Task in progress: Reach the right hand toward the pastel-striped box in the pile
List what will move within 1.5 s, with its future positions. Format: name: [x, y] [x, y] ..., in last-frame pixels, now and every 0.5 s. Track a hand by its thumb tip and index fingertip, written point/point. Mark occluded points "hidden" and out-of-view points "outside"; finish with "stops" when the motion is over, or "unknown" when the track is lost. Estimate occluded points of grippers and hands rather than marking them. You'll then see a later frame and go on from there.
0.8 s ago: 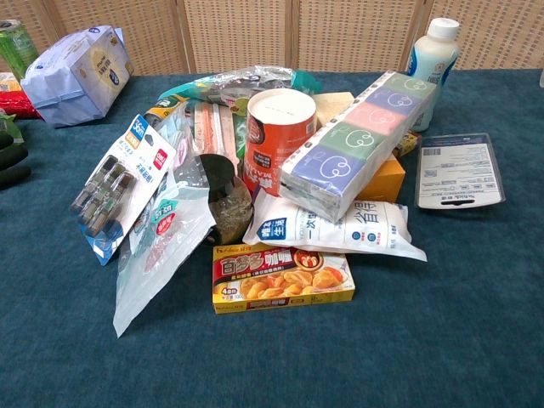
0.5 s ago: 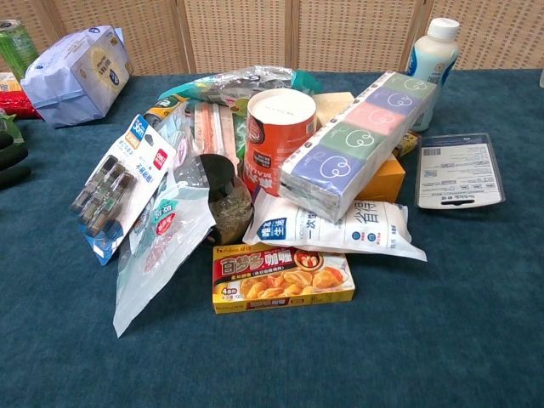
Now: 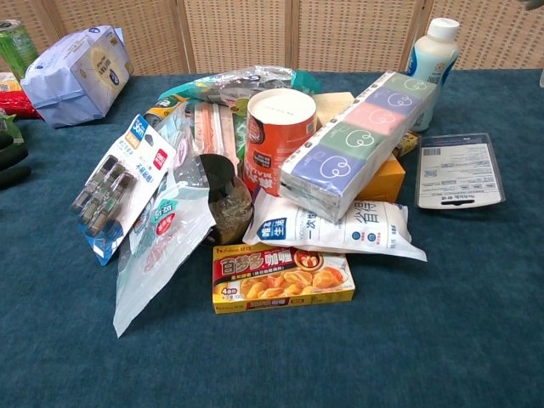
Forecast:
pastel-striped tissue box: [358, 143] [358, 143] [358, 143] [381, 159]
right robot hand: outside [456, 121]/[370, 40] [425, 156]/[336, 101] [426, 166]/[368, 122]

